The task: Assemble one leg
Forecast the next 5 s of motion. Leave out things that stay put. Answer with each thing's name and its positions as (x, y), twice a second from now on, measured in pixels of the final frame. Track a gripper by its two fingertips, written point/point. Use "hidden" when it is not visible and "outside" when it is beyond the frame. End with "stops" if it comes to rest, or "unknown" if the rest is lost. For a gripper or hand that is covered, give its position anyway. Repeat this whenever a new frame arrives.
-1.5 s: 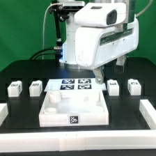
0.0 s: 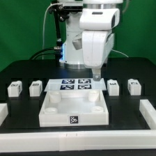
white square tabletop: (74, 108) (74, 108) (74, 108) (74, 109) (73, 110) (99, 113) (109, 115) (115, 118) stops
gripper: (99, 79)/(105, 71) (79, 93)/(78, 84) (74, 100)/(75, 90) (74, 96)/(75, 94) (74, 96)/(74, 95) (89, 99)/(89, 98) (109, 103)/(109, 102) (109, 104)/(109, 103) (110, 107)/(108, 101) (110, 110)/(108, 99) (110, 109)/(108, 98)

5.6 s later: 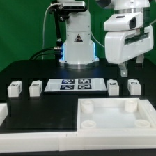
white table leg with tags: (134, 87) (134, 87) (134, 87) (134, 87) (134, 87) (135, 87) (137, 87) (139, 87) (133, 77) (127, 63) (135, 56)
gripper: (127, 76)/(137, 70) (126, 76)/(147, 72) (129, 79)/(151, 76) (127, 80)/(149, 79) (126, 83)/(147, 83) (127, 85)/(147, 85) (130, 86)/(145, 85) (133, 86)/(142, 85) (130, 79)/(140, 79) (120, 65)/(130, 64) (120, 60)/(131, 59)

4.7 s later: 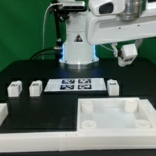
white table leg with tags: (128, 55) (139, 57) (141, 64) (141, 73) (141, 80) (142, 98) (145, 103) (146, 104) (144, 106) (143, 108) (144, 109)
gripper: (120, 56)/(131, 55) (126, 63)/(137, 61) (137, 59)/(149, 58) (132, 72)/(146, 71) (133, 77)/(146, 75) (131, 102)/(144, 100) (136, 104)/(149, 102) (138, 104)/(151, 101) (135, 105)/(148, 103) (134, 109)/(147, 107) (135, 109)/(148, 107)

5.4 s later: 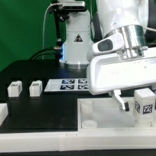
white table leg with tags: (145, 109) (145, 109) (145, 109) (145, 109) (145, 109) (145, 109) (144, 109) (142, 109) stops
gripper: (128, 111)/(153, 106) (127, 111)/(155, 106) (127, 102)/(155, 96) (134, 96)/outside (132, 104)/outside (138, 103)/(155, 98) (137, 104)/(152, 100) (135, 100)/(149, 103) (138, 98)/(144, 104) (144, 98)/(150, 106) (137, 96)/outside

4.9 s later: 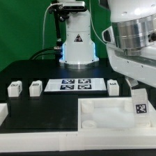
white table leg with tags: (141, 109) (141, 109) (142, 109) (143, 109) (145, 109) (145, 110) stops
gripper: (138, 95)/outside (131, 99)/outside (134, 102)/outside (140, 101)/(153, 104) (144, 102)/(150, 107) (144, 99)/(154, 109) (137, 99)/outside (126, 106)/outside (136, 105)/(151, 105) (140, 104)/(150, 108) (140, 103)/(150, 110)

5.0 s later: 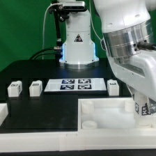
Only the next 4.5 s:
gripper: (140, 103)/(150, 110) (133, 104)/outside (129, 108)/outside (132, 109)/outside (136, 108)/(150, 109) (140, 107)/(146, 112) (134, 105)/outside (129, 108)/outside (130, 108)/outside (137, 106)/(152, 106)

